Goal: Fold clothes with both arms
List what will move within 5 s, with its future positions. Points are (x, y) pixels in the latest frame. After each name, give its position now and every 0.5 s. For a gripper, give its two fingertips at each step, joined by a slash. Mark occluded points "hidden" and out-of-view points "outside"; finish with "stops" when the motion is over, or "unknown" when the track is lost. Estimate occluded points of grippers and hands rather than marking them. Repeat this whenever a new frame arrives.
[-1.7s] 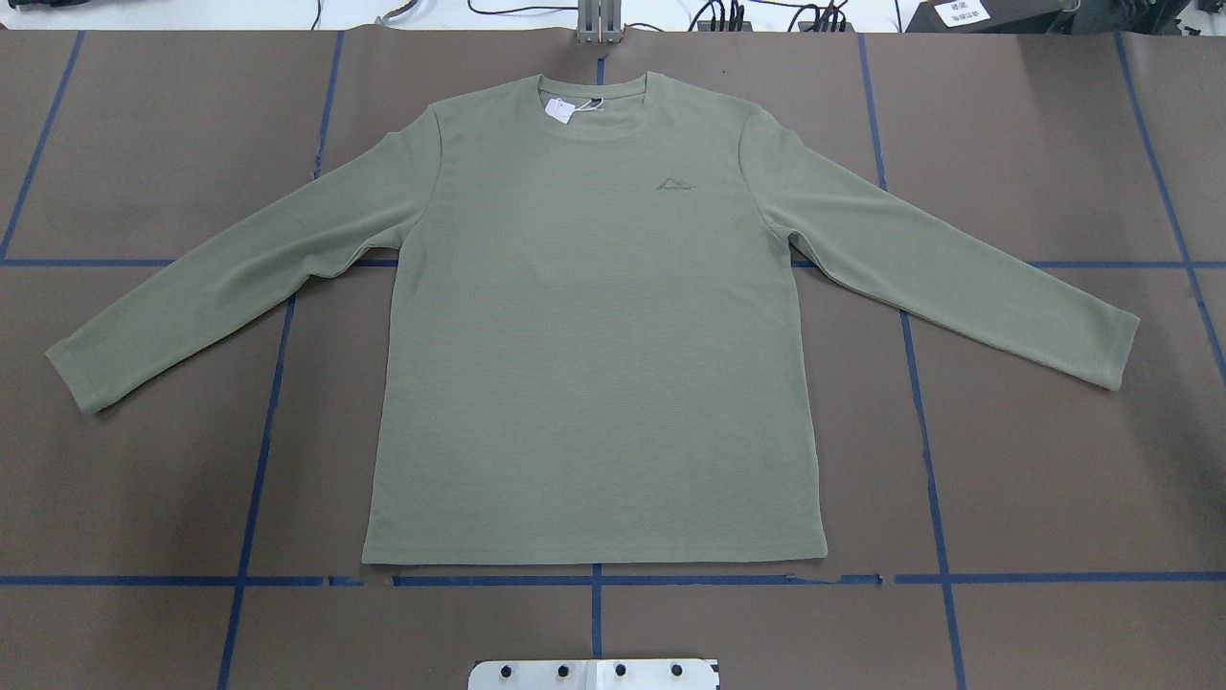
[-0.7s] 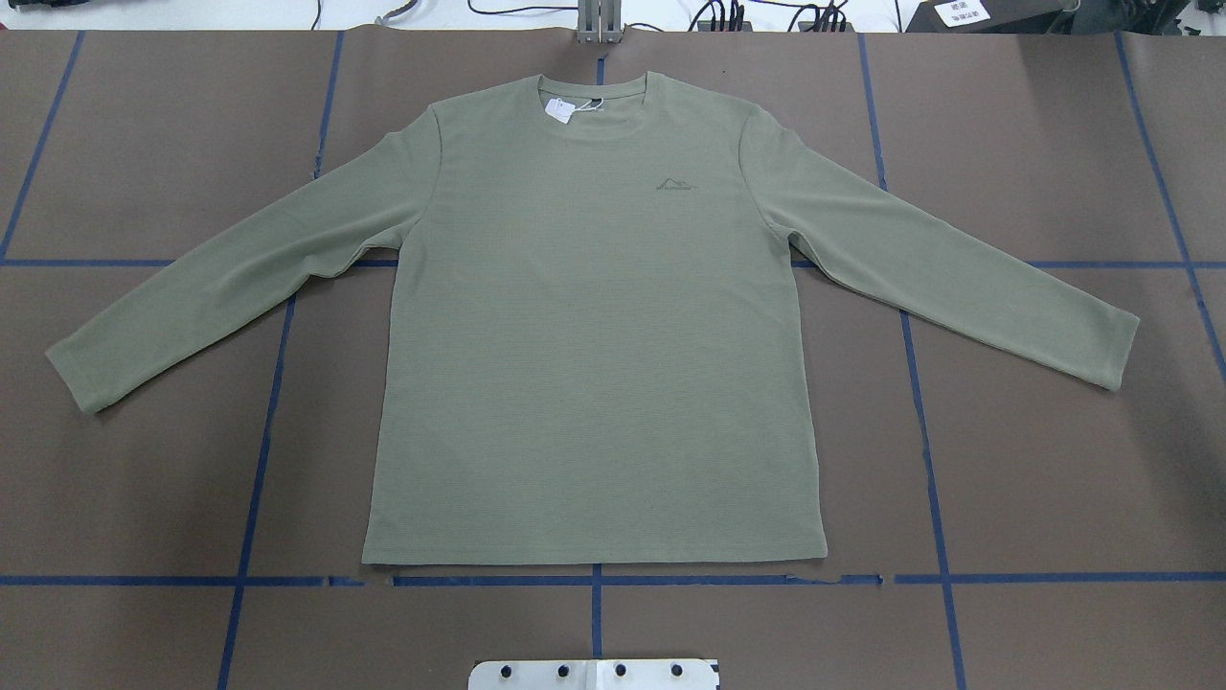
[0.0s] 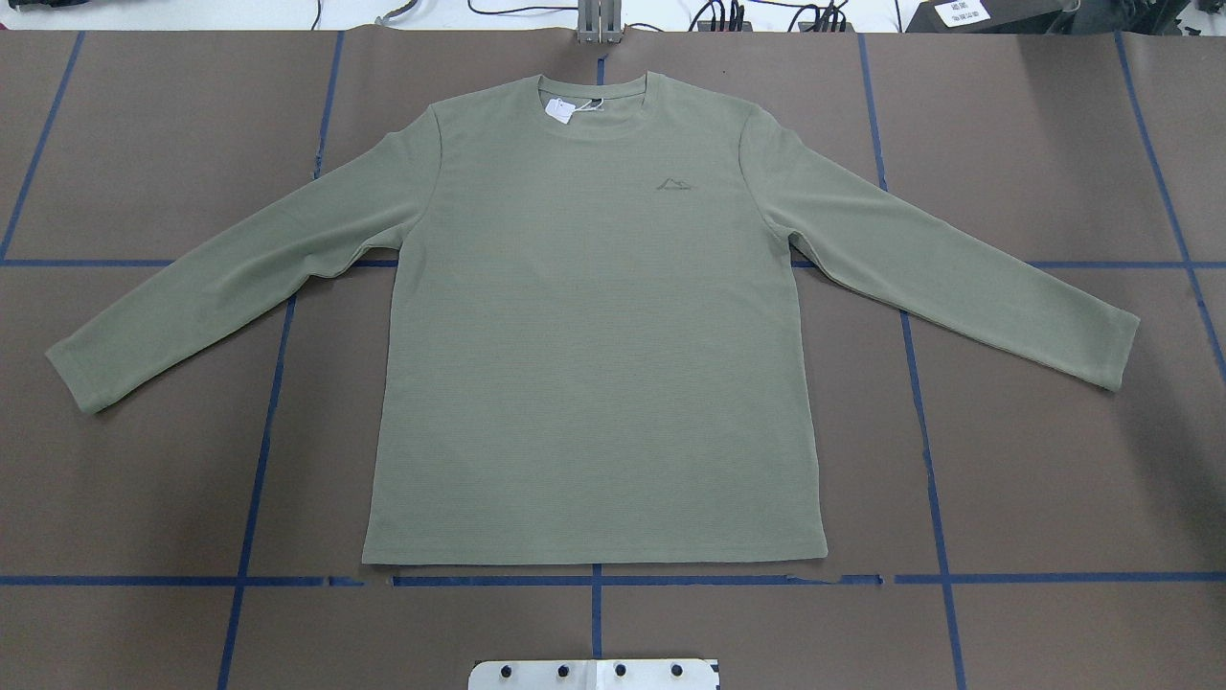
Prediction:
robot's right gripper: outside (1159, 290)/(1224, 295) (1137, 292)/(1200, 305) (1120, 293)/(1184, 307) (1100, 290)/(1162, 305) (1097, 294)/(1158, 309) (1094, 294)/(1155, 308) (1092, 292)/(1153, 308) (1090, 291)/(1151, 307) (1090, 297)/(1150, 314) (1087, 311)/(1144, 327)

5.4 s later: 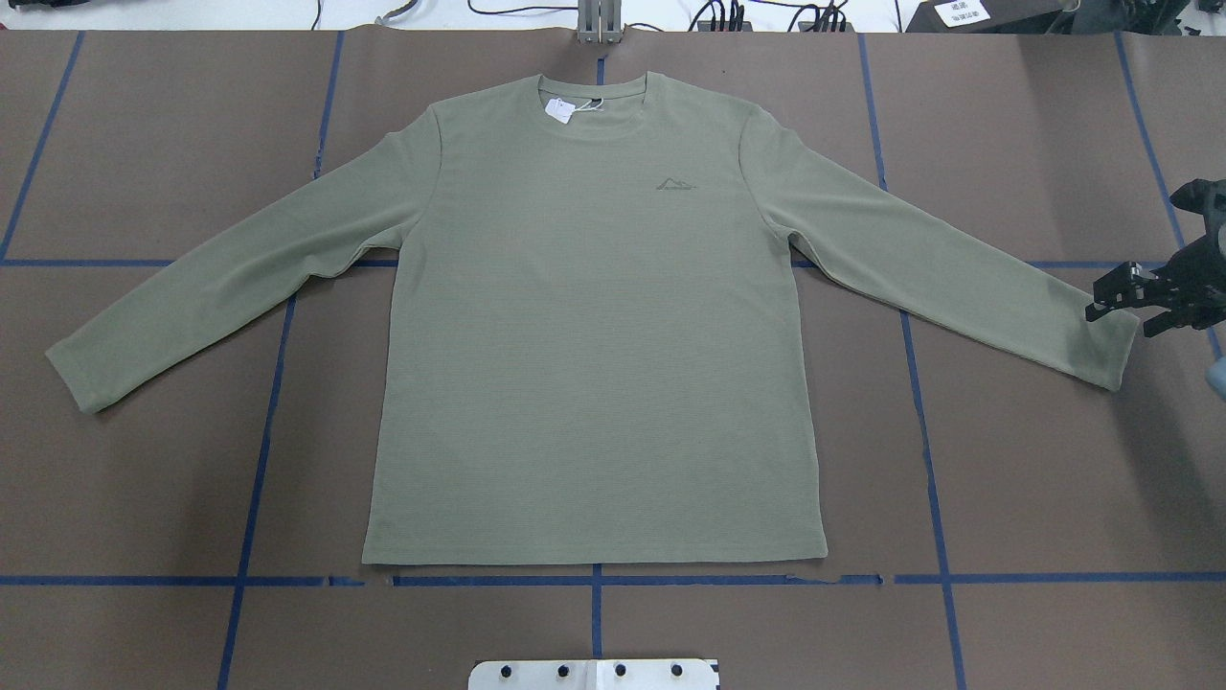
green long-sleeve shirt: (596, 320) (596, 320) (596, 320) (596, 319) (593, 318) (577, 319) (563, 322) stops
robot's right gripper: (1089, 316)/(1143, 331) (1096, 322)/(1147, 336) (1112, 325)/(1136, 332) (1129, 312)/(1130, 313) (1068, 264)/(1070, 265) (870, 172)/(872, 174) (606, 103)/(608, 105) (463, 177)/(465, 179) (412, 203)/(415, 204) (393, 179)/(396, 181) (368, 153)/(418, 181)

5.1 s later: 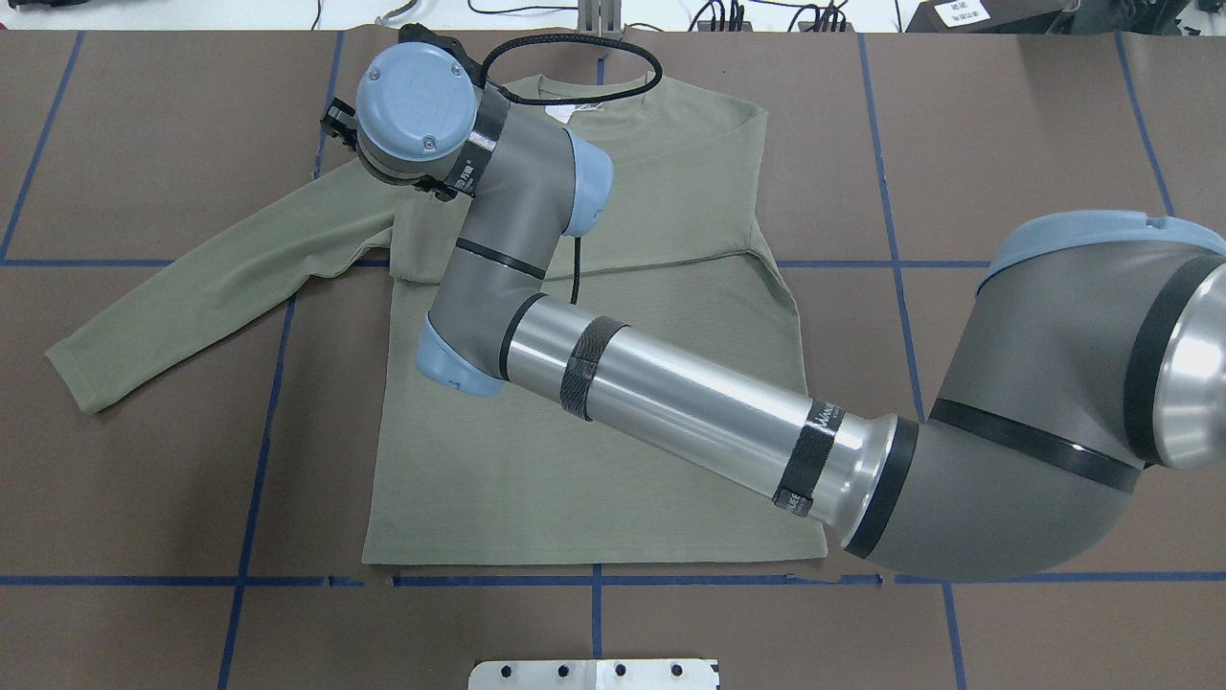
robot's left gripper: outside outside outside/(8, 309) outside/(28, 317) outside/(27, 323) outside/(48, 321) (15, 332)/(70, 333) (26, 343)/(81, 345) (31, 349)/(84, 351) stops
robot's right gripper: (359, 145)/(417, 179) (401, 101)/(471, 153) (557, 111)/(620, 164) (640, 108)/(702, 160) (664, 108)/(725, 161) (672, 109)/(733, 162) (706, 116)/(766, 166) stops

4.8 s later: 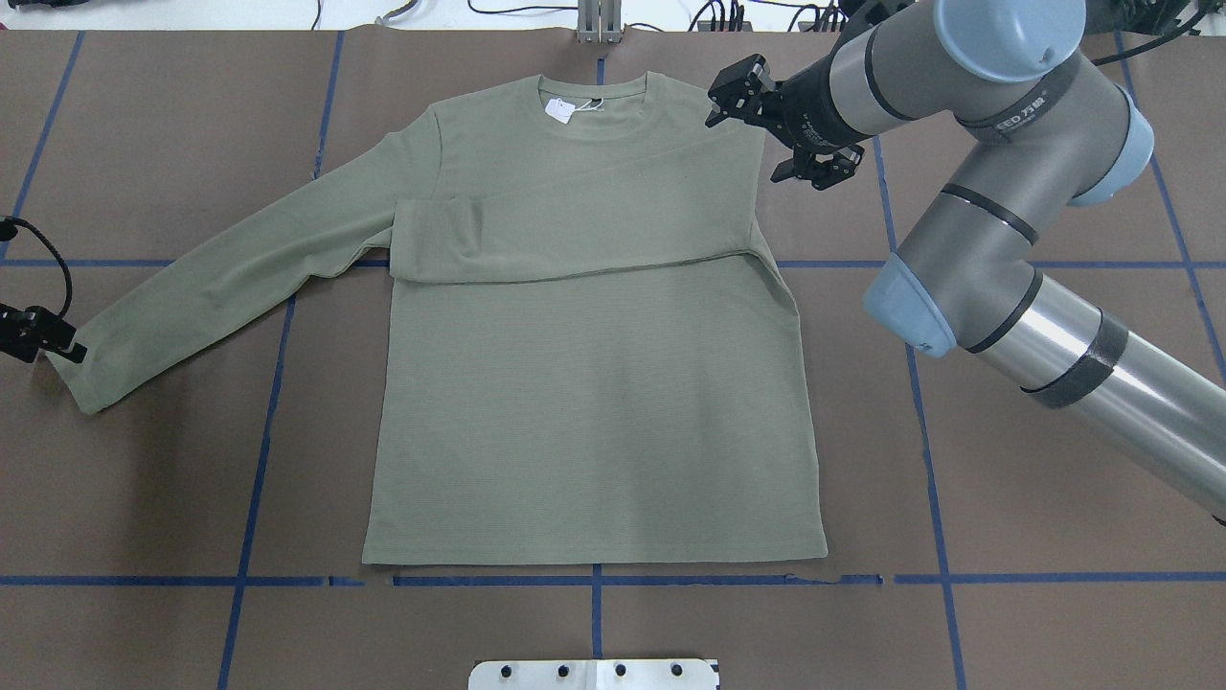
green long-sleeve shirt: (557, 324) (557, 324) (558, 324) (561, 324) (573, 322) (586, 326) (594, 328) stops
robot's left gripper: (35, 354)/(81, 355) (42, 356)/(78, 357) (66, 352)/(72, 352) (118, 323)/(119, 324) (291, 237)/(293, 236) (529, 157)/(531, 156) (709, 165)/(710, 164) (744, 211)/(746, 210) (754, 217)/(764, 213) (721, 241)/(770, 218) (623, 295)/(671, 275)
robot's right gripper: (712, 122)/(772, 172) (712, 122)/(772, 172) (712, 122)/(772, 173) (735, 113)/(794, 164) (843, 96)/(904, 139) (930, 87)/(992, 124) (954, 80)/(1017, 117) (963, 75)/(1026, 112) (963, 73)/(1026, 110) (951, 86)/(1014, 123) (880, 200)/(946, 238)

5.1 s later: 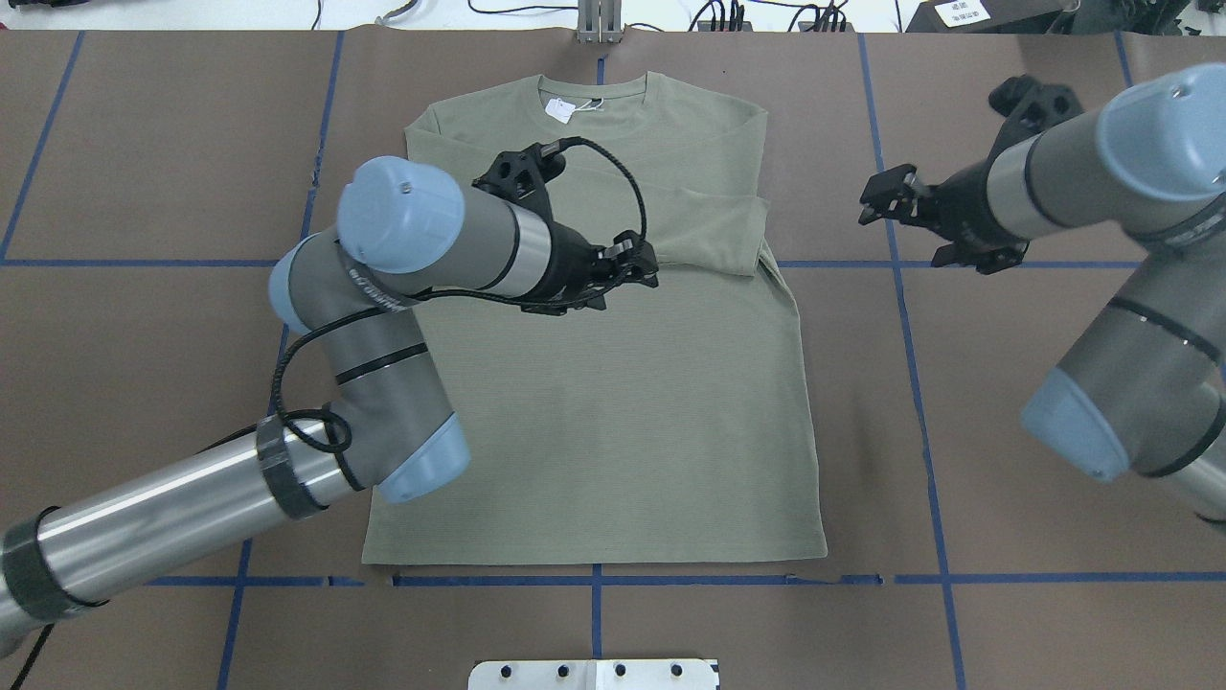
robot's left gripper: (600, 305)/(647, 286) (488, 356)/(534, 342) (449, 375)/(494, 363) (429, 383)/(475, 370) (430, 382)/(476, 369) (430, 382)/(476, 369) (432, 384)/(478, 371) (433, 385)/(480, 372) (433, 384)/(481, 371) (414, 418)/(461, 396) (348, 497)/(399, 475)
robot's right gripper: (861, 224)/(928, 262) (774, 361)/(841, 404) (747, 438)/(808, 489) (757, 459)/(815, 509) (765, 473)/(821, 520) (775, 499)/(828, 543) (789, 510)/(840, 552) (797, 519)/(839, 553) (813, 544)/(816, 547) (808, 549)/(809, 550) (819, 555)/(820, 556)

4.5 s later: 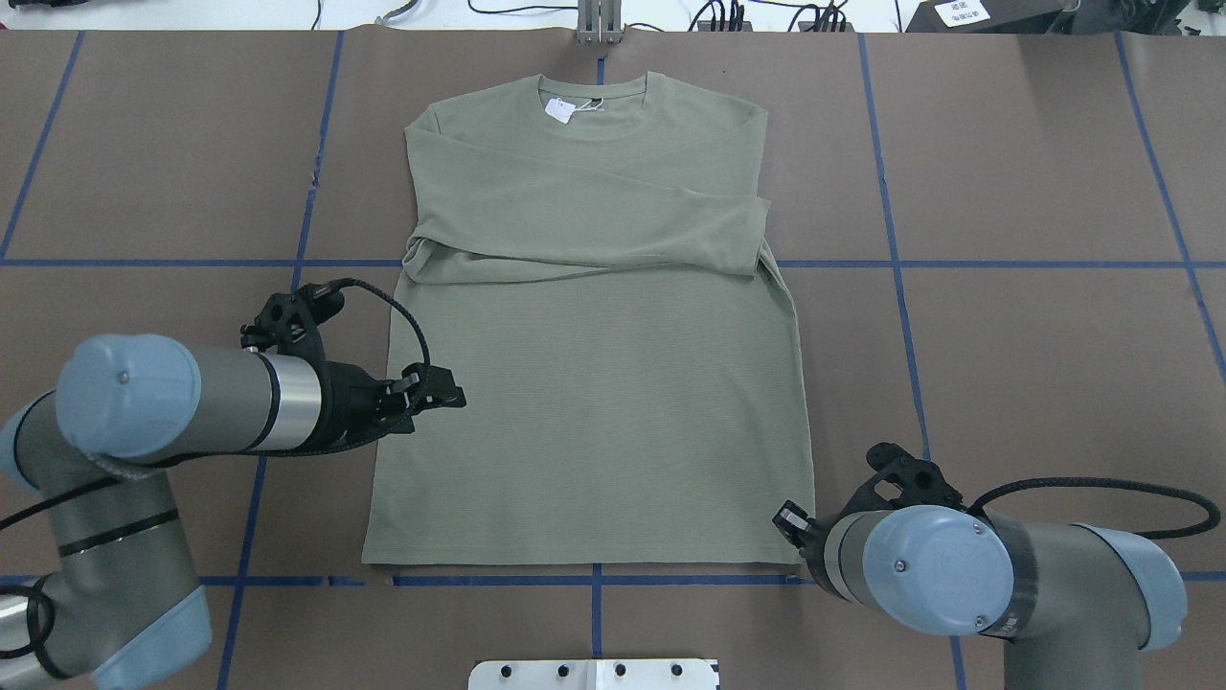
green long-sleeve shirt: (596, 330) (596, 330) (596, 330) (596, 330) (596, 331) (601, 349) (606, 377) (606, 360) (605, 296) (605, 263) (601, 247)
robot's left gripper: (412, 421)/(459, 399) (347, 499)/(398, 477) (344, 559)/(397, 538) (356, 566)/(399, 548) (377, 558)/(378, 558) (386, 607)/(387, 606) (392, 649)/(393, 648) (403, 572)/(404, 572) (400, 369)/(401, 369) (381, 228)/(382, 228) (383, 167)/(384, 167)
robot's right gripper: (808, 549)/(809, 550) (819, 555)/(820, 556) (824, 558)/(824, 558) (824, 559)/(824, 560) (822, 560)/(822, 560) (829, 574)/(830, 575) (852, 603)/(852, 603) (858, 513)/(859, 514) (851, 361)/(852, 361) (839, 218)/(840, 218) (803, 146)/(804, 146)

